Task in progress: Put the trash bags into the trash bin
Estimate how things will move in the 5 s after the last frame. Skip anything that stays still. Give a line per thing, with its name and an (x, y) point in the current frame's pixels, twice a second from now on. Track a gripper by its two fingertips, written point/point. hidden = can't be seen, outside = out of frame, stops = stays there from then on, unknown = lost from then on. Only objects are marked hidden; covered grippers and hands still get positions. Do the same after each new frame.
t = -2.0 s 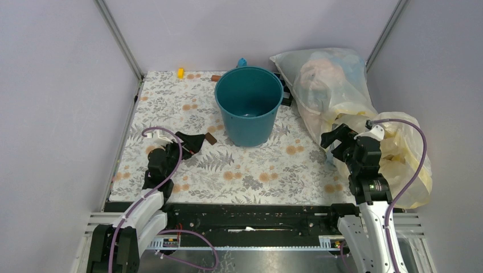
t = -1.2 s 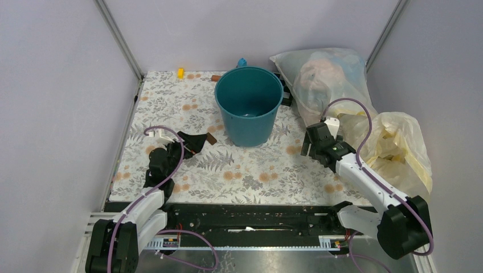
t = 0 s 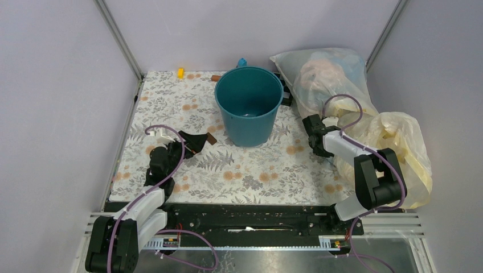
light blue plastic trash bag: (331, 155) (302, 150) (266, 152) (248, 168) (246, 169) (246, 169) (247, 170) (247, 171) (252, 170) (266, 160) (262, 159)
robot's left gripper: (195, 140)/(206, 134) (195, 140)/(206, 134) (197, 141)/(208, 135) (211, 140)/(220, 138) (218, 150)/(228, 150) (216, 163)/(227, 162) (215, 184)/(225, 178) (219, 185)/(228, 179) (222, 169)/(222, 169) (211, 167)/(211, 167) (233, 170)/(233, 170)
robot's right gripper: (328, 155)/(328, 155) (300, 134)/(300, 134) (275, 131)/(277, 131) (275, 157)/(292, 155) (269, 161)/(279, 159) (270, 160)/(270, 160) (272, 159)/(272, 159) (271, 163)/(271, 163) (280, 161)/(280, 161) (307, 150)/(307, 150) (294, 145)/(294, 145)

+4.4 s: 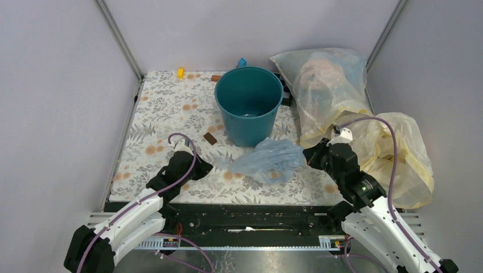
light blue plastic trash bag: (266, 161) (263, 159) (260, 158) (260, 157) (260, 157) (261, 156) (269, 154) (268, 149) (271, 141) (267, 148) (252, 164)
robot's left gripper: (212, 166)/(212, 166) (225, 166)/(225, 166) (248, 182)/(259, 184) (255, 188)/(265, 178) (252, 179)/(257, 166) (255, 172)/(257, 168) (258, 166)/(258, 166) (239, 172)/(239, 172) (222, 158)/(222, 158) (229, 161)/(229, 161) (242, 160)/(242, 160)
robot's right gripper: (304, 151)/(304, 151) (298, 147)/(298, 147) (287, 142)/(287, 142) (285, 140)/(285, 140) (285, 141)/(285, 141) (285, 141)/(285, 141) (293, 140)/(293, 140) (310, 124)/(310, 124) (335, 123)/(335, 123) (310, 127)/(316, 128) (287, 140)/(301, 136)

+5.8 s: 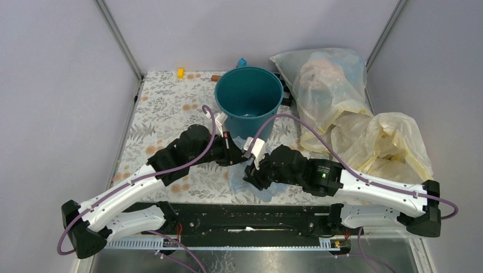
light blue plastic trash bag: (255, 172) (254, 175) (258, 171) (257, 159) (256, 158) (255, 158) (255, 158) (262, 152) (265, 149) (261, 156) (254, 163)
robot's left gripper: (249, 157)/(249, 157) (232, 156)/(243, 157) (220, 175)/(229, 176) (225, 187)/(235, 185) (232, 187)/(240, 184) (237, 188)/(244, 184) (236, 184)/(240, 181) (235, 164)/(235, 164) (230, 159)/(230, 159) (239, 157)/(239, 157) (242, 165)/(242, 165)
robot's right gripper: (243, 177)/(247, 170) (259, 156)/(259, 156) (269, 142)/(269, 142) (270, 133)/(270, 133) (268, 134)/(268, 134) (264, 135)/(264, 135) (264, 136)/(264, 136) (293, 138)/(293, 138) (292, 146)/(309, 145) (280, 153)/(302, 143) (256, 172)/(271, 160)

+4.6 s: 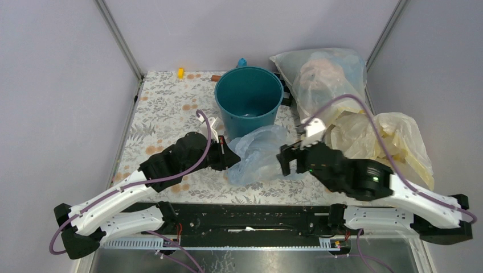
light blue plastic trash bag: (260, 157) (254, 164) (260, 167) (264, 169) (265, 168) (267, 166) (267, 166) (267, 167) (269, 165) (271, 162) (273, 163)
robot's left gripper: (240, 158)/(240, 158) (242, 165)/(242, 165) (246, 168)/(246, 168) (260, 167)/(260, 167) (250, 146)/(250, 146) (252, 150)/(252, 150) (255, 153)/(255, 153) (256, 153)/(256, 153) (257, 155)/(257, 155) (233, 150)/(242, 154) (225, 159)/(235, 158)
robot's right gripper: (276, 155)/(299, 144) (257, 173)/(271, 161) (260, 171)/(260, 171) (249, 165)/(249, 165) (263, 165)/(263, 165) (269, 161)/(269, 161) (255, 172)/(261, 166) (251, 174)/(263, 157) (251, 165)/(255, 159) (269, 154)/(269, 154) (272, 160)/(272, 160)

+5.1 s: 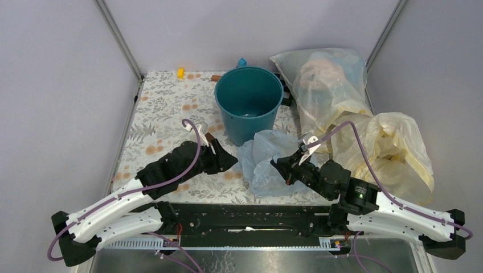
light blue plastic trash bag: (273, 164) (273, 167) (272, 166) (262, 161) (276, 167) (263, 167) (248, 168) (241, 169) (236, 173) (231, 173) (225, 173)
robot's left gripper: (228, 160)/(237, 159) (236, 157)/(245, 152) (239, 156)/(239, 156) (208, 150)/(208, 150) (214, 154)/(216, 153) (218, 151)/(228, 150) (226, 148)/(232, 149) (214, 155)/(222, 153) (211, 156)/(221, 153) (204, 158)/(213, 151) (192, 165)/(201, 155)
robot's right gripper: (271, 160)/(271, 160) (268, 163)/(268, 163) (268, 163)/(268, 163) (291, 153)/(291, 153) (291, 153)/(291, 153) (271, 155)/(271, 155) (240, 159)/(240, 159) (230, 150)/(230, 150) (216, 158)/(218, 156) (217, 173)/(227, 158) (236, 175)/(254, 162)

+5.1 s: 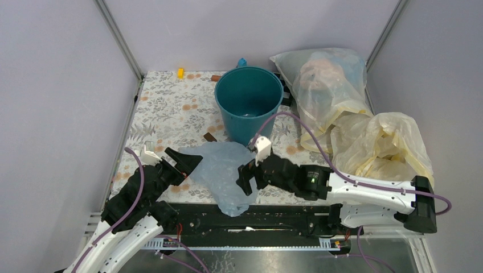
light blue plastic trash bag: (223, 173) (221, 171) (220, 168) (218, 167) (216, 167) (218, 164) (232, 165) (243, 167) stops
robot's left gripper: (192, 166)/(201, 156) (192, 167)/(202, 157) (182, 167)/(193, 156) (172, 171)/(183, 159) (171, 173)/(182, 162) (179, 174)/(194, 165) (186, 171)/(202, 166) (196, 175)/(216, 172) (202, 181)/(221, 178) (204, 190)/(223, 188) (198, 188)/(218, 183)
robot's right gripper: (237, 182)/(255, 168) (217, 207)/(236, 189) (231, 186)/(235, 183) (227, 177)/(227, 177) (228, 171)/(228, 171) (234, 157)/(234, 157) (254, 149)/(254, 149) (264, 143)/(264, 143) (261, 140)/(261, 140) stops

